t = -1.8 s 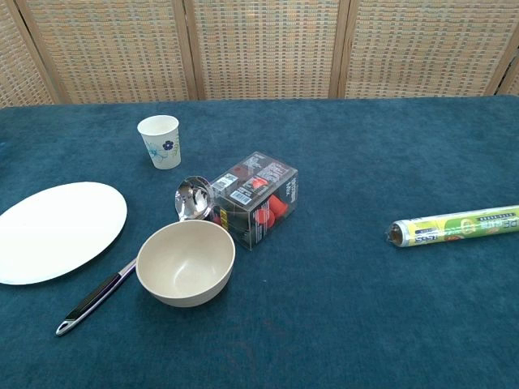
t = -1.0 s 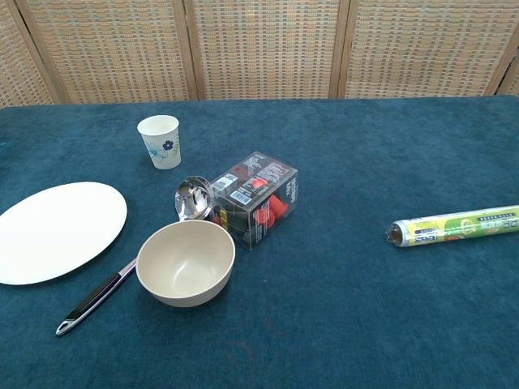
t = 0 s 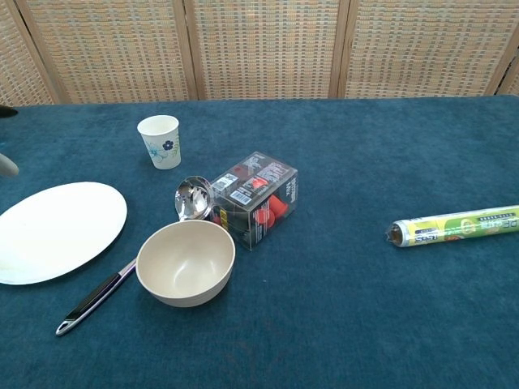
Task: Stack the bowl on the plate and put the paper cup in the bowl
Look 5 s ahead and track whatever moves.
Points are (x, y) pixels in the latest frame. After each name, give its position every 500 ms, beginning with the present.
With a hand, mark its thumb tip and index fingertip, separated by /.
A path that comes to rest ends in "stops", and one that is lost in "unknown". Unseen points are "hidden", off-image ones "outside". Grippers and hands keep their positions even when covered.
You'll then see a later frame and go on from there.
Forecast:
beige bowl: (186, 263) (186, 263) (186, 263) (186, 263) (186, 263) (192, 258) (149, 212) (94, 182) (50, 188) (47, 204) (44, 210)
five-fingered robot hand: (0, 235)/(16, 173) (24, 265)/(72, 209) (77, 267)/(116, 226) (111, 279)/(143, 247) (132, 290)/(158, 265) (151, 280)/(155, 273) (109, 237)/(112, 230) (58, 208)/(59, 201) (18, 212)/(19, 206) (17, 229)/(18, 223) (9, 241)/(30, 212)

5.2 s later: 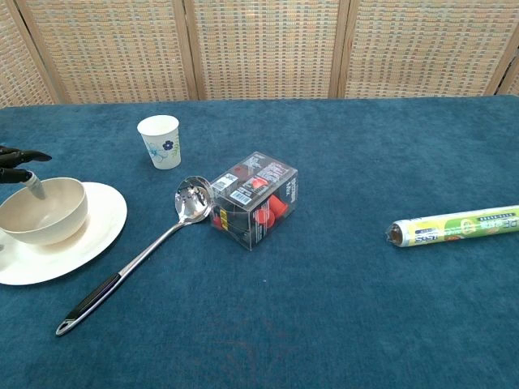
floral paper cup: (161, 142) (161, 142) (161, 142) (161, 142) (161, 142) (161, 142) (158, 139) (150, 126) (92, 100) (23, 134) (9, 159)
five-fingered robot hand: (2, 247)/(42, 198) (0, 152)/(28, 107) (58, 132)/(80, 95) (110, 122)/(123, 99) (129, 135)/(140, 116) (138, 143)/(147, 127) (145, 145)/(148, 138) (137, 133)/(139, 126) (69, 106)/(69, 95) (11, 141)/(11, 130) (0, 168)/(0, 156)

